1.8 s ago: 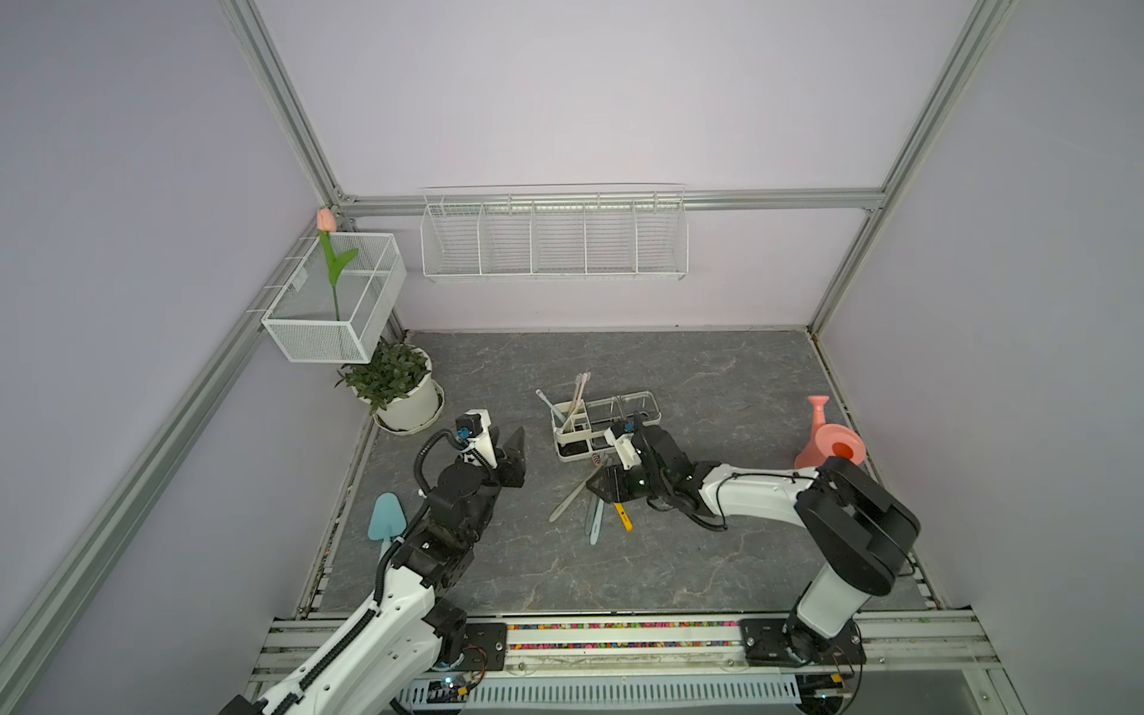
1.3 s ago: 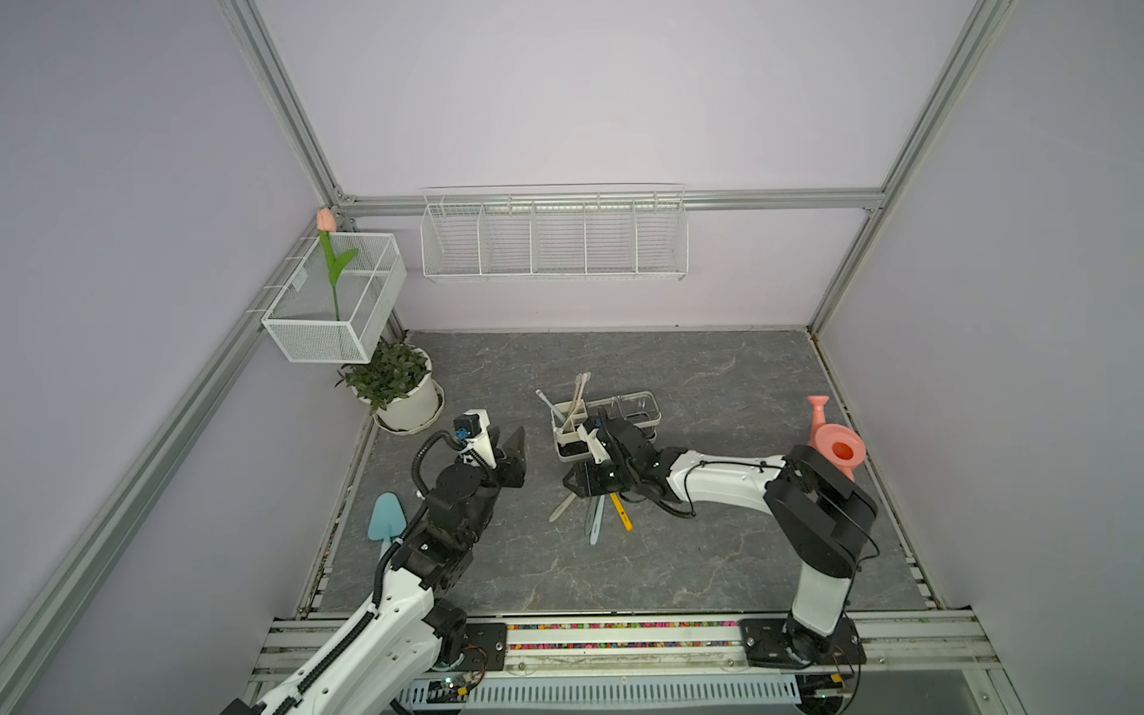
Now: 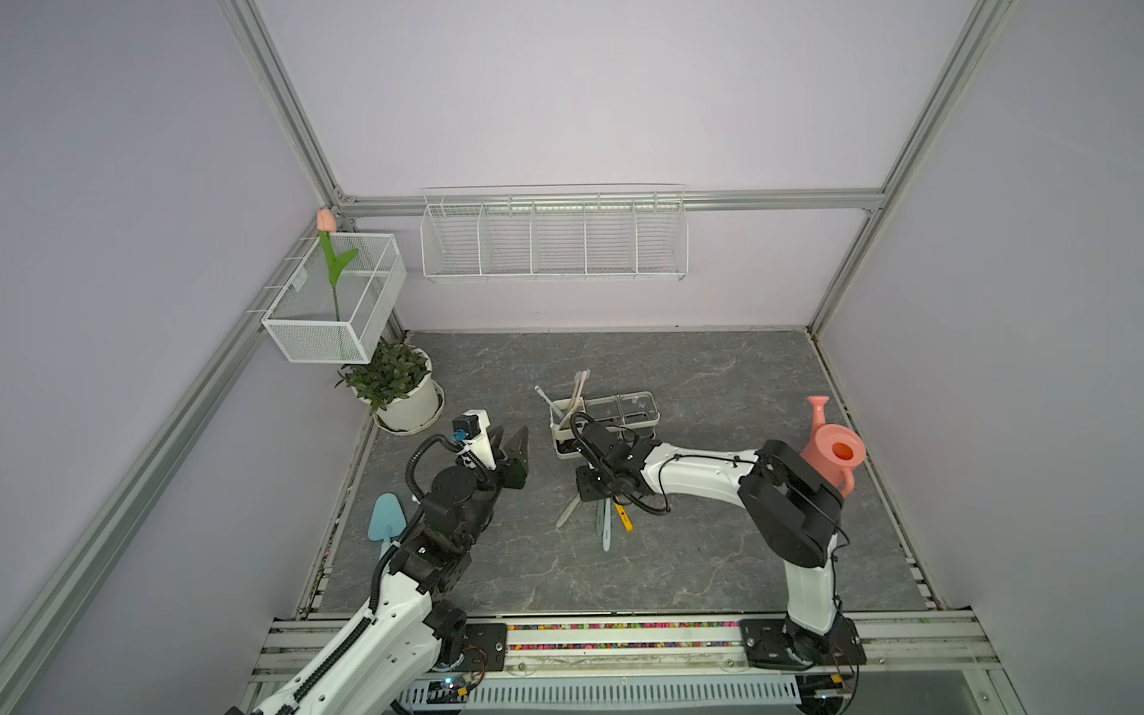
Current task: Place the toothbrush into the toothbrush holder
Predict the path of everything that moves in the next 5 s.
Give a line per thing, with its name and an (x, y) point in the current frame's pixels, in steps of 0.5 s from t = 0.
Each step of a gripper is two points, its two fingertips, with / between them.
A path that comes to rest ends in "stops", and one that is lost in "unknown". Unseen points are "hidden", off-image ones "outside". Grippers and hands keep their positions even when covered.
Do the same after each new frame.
gray toothbrush: (597, 497) (597, 495) (599, 495) (599, 495) (596, 496) (594, 497) (599, 496) (604, 493) (601, 481) (599, 468) (597, 465)
light blue toothbrush: (606, 508) (606, 508) (606, 508) (606, 508) (606, 508) (606, 508) (620, 506) (635, 504) stops
robot's left gripper: (502, 428)/(526, 429) (503, 428)/(526, 429) (503, 427)/(527, 428) (517, 433)/(540, 436) (517, 431)/(540, 433) (517, 431)/(540, 433) (517, 431)/(540, 433) (519, 430)/(542, 433) (557, 432)/(577, 438) (575, 434)/(593, 440) (580, 441)/(597, 446)
robot's right gripper: (579, 487)/(593, 485) (583, 487)/(592, 486) (595, 491)/(601, 490) (596, 484)/(605, 483) (589, 492)/(598, 490) (591, 489)/(601, 487) (596, 490)/(599, 490) (606, 495)/(610, 494) (608, 477)/(611, 476) (598, 469)/(602, 468) (595, 464)/(598, 463)

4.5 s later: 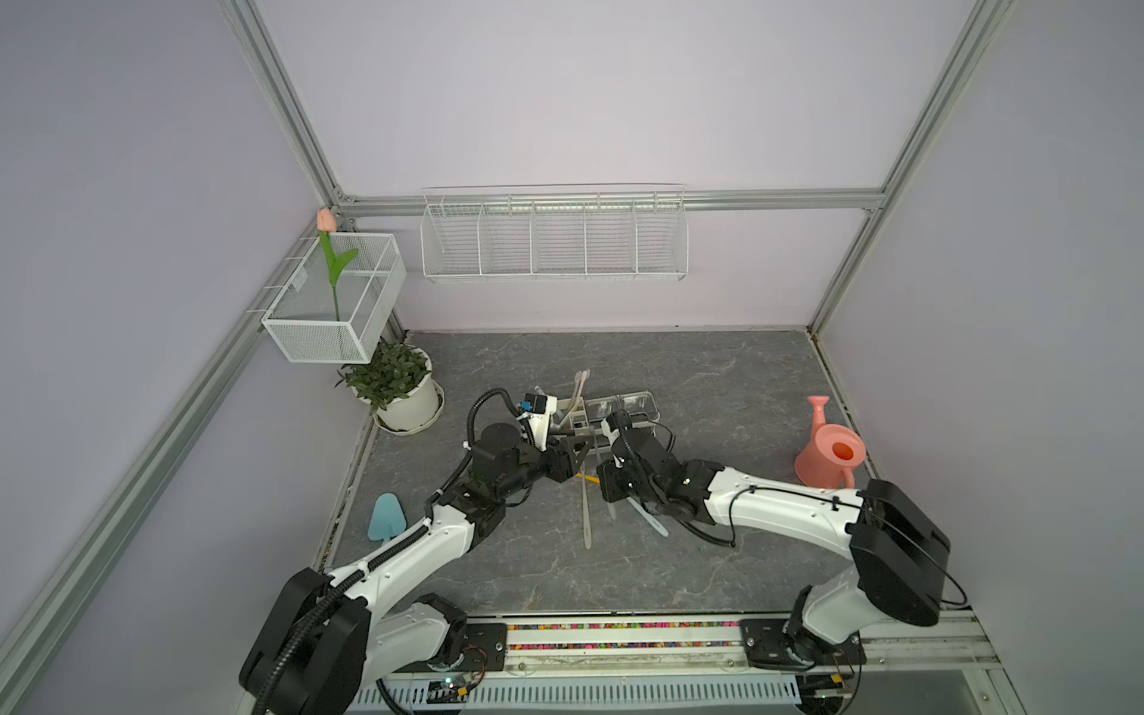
gray toothbrush: (599, 468) (597, 465) (595, 463) (594, 463) (592, 463) (589, 462) (586, 460) (578, 460) (571, 458) (565, 452) (560, 447)
robot's left gripper: (575, 434)/(593, 440) (580, 441)/(597, 446) (584, 443)/(598, 448) (593, 444)/(596, 445) (593, 443)/(594, 444) (587, 439)/(589, 440) (585, 437)/(587, 438) (581, 440)/(583, 441) (564, 431)/(566, 432) (561, 417)/(563, 417) (560, 417)/(562, 417)
robot's right gripper: (598, 469)/(602, 468) (595, 464)/(598, 463) (590, 467)/(593, 466) (589, 468)/(593, 466) (587, 467)/(592, 465) (591, 473)/(607, 467) (602, 471)/(625, 464) (619, 458)/(649, 453) (626, 350)/(666, 359) (608, 377)/(647, 388) (607, 372)/(642, 390)

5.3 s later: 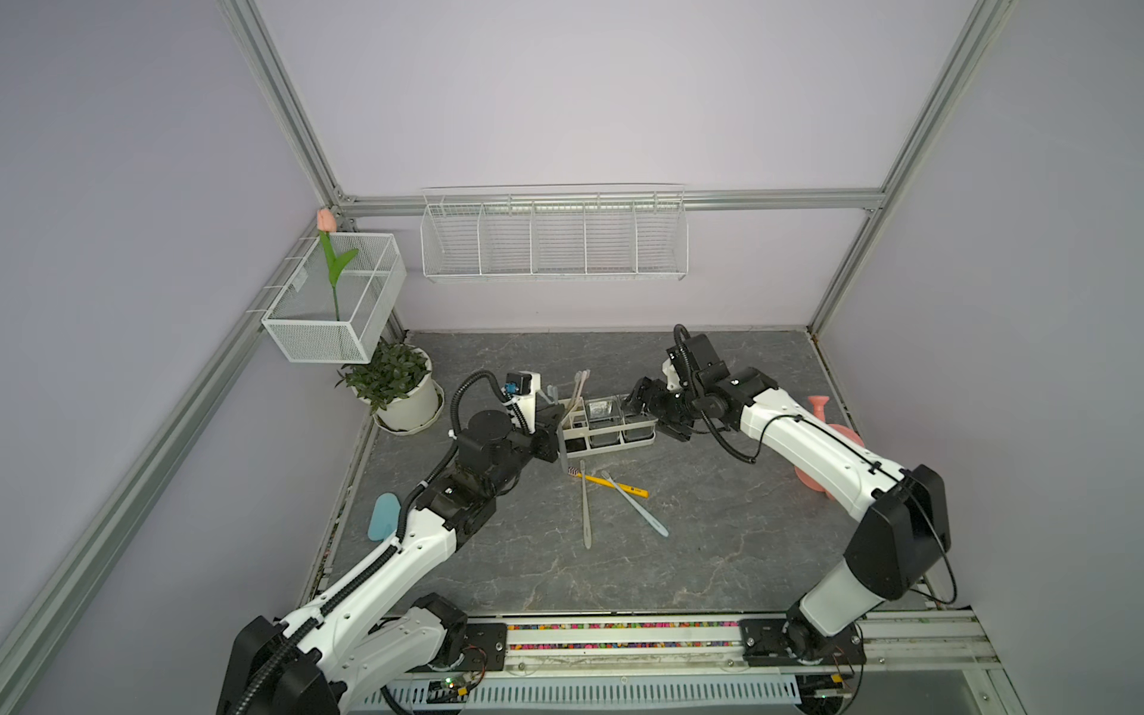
gray toothbrush: (561, 438) (575, 384) (579, 355) (576, 354) (576, 368) (575, 380) (572, 387) (569, 392) stops
robot's left gripper: (559, 407)/(561, 408) (574, 353)/(577, 353) (581, 334)/(583, 334) (576, 325)/(579, 326) (583, 338)/(585, 339) (580, 359)/(582, 360) (572, 365)/(574, 366) stops
robot's right gripper: (623, 406)/(656, 424) (634, 414)/(664, 429) (654, 421)/(687, 421) (655, 450)/(687, 442) (666, 448)/(699, 441) (672, 448)/(705, 443) stops

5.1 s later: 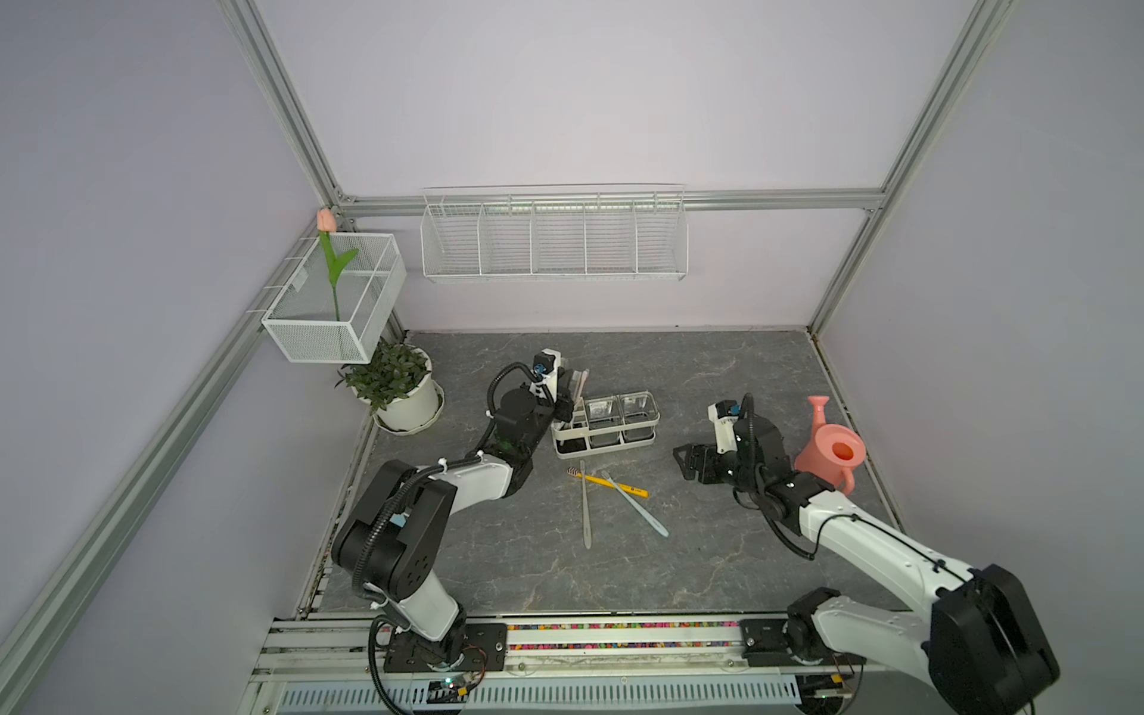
robot's left gripper: (566, 370)/(573, 372) (563, 370)/(575, 374) (560, 371)/(577, 376) (559, 373)/(578, 380) (556, 367)/(577, 374) (521, 329)/(548, 332) (502, 414)/(526, 413) (499, 443)/(523, 442) stops
robot's right gripper: (675, 451)/(708, 450) (677, 450)/(710, 450) (676, 452)/(710, 452) (677, 452)/(710, 453) (670, 458)/(703, 458) (645, 472)/(675, 464) (635, 491)/(662, 478) (640, 509)/(668, 498) (640, 516)/(667, 505) (638, 517)/(657, 508) (633, 511)/(640, 506)

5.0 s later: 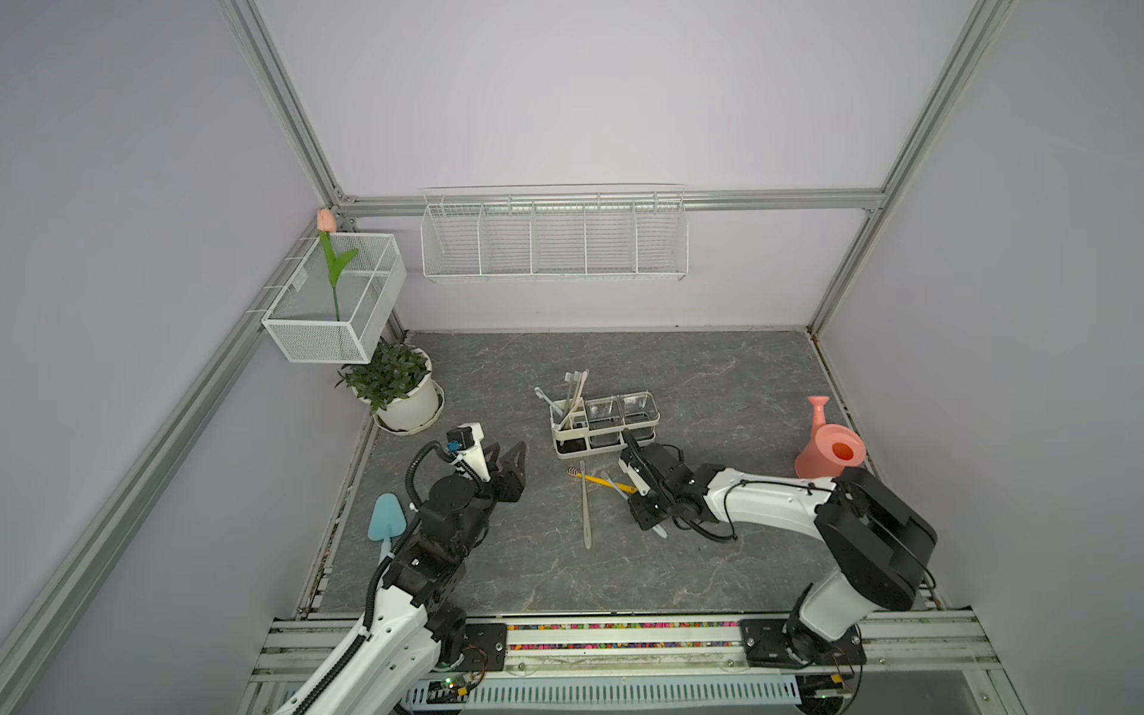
light blue toothbrush: (635, 506) (635, 509) (630, 484) (622, 457) (618, 450) (609, 450) (601, 451) (594, 451) (587, 452) (580, 435) (571, 414)
robot's left gripper: (499, 445)/(523, 444) (500, 444)/(524, 442) (532, 434)/(553, 435) (566, 434)/(583, 434) (576, 433)/(592, 432) (579, 426)/(593, 426) (582, 426)/(593, 427) (589, 426)/(591, 426) (582, 424)/(584, 424) (574, 408)/(576, 408) (561, 382)/(563, 383)
robot's right gripper: (633, 511)/(640, 506) (632, 515)/(636, 512) (627, 484)/(631, 482) (621, 459)/(625, 457) (615, 454)/(619, 452) (605, 457)/(608, 455) (597, 455)/(600, 453) (591, 460)/(595, 458) (593, 466)/(611, 455) (632, 476)/(661, 460) (657, 486)/(687, 472)

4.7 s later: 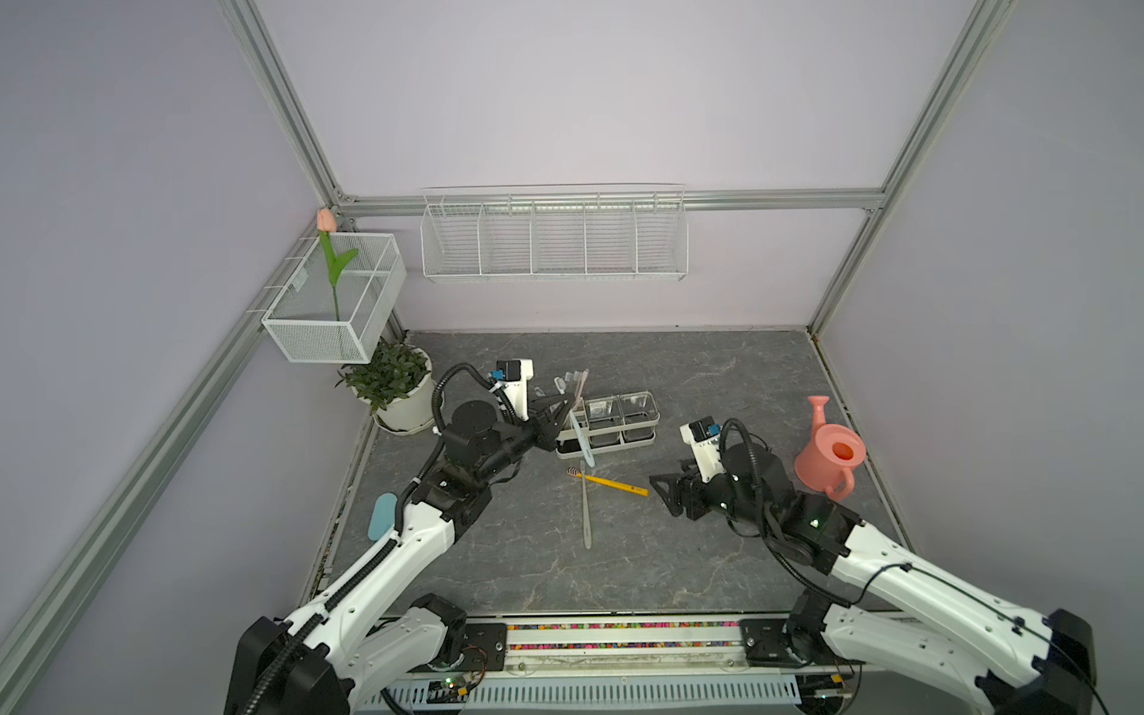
light blue toothbrush: (577, 424) (567, 408) (572, 393) (574, 385) (576, 383) (576, 387) (577, 392) (576, 398) (576, 404) stops
robot's left gripper: (570, 396)/(572, 397) (562, 380)/(564, 381) (569, 366)/(572, 367) (579, 356)/(582, 358) (582, 358)/(584, 359) (584, 354)/(587, 355) (586, 361)/(588, 363) (585, 370)/(587, 371) (584, 378)/(586, 379) stops

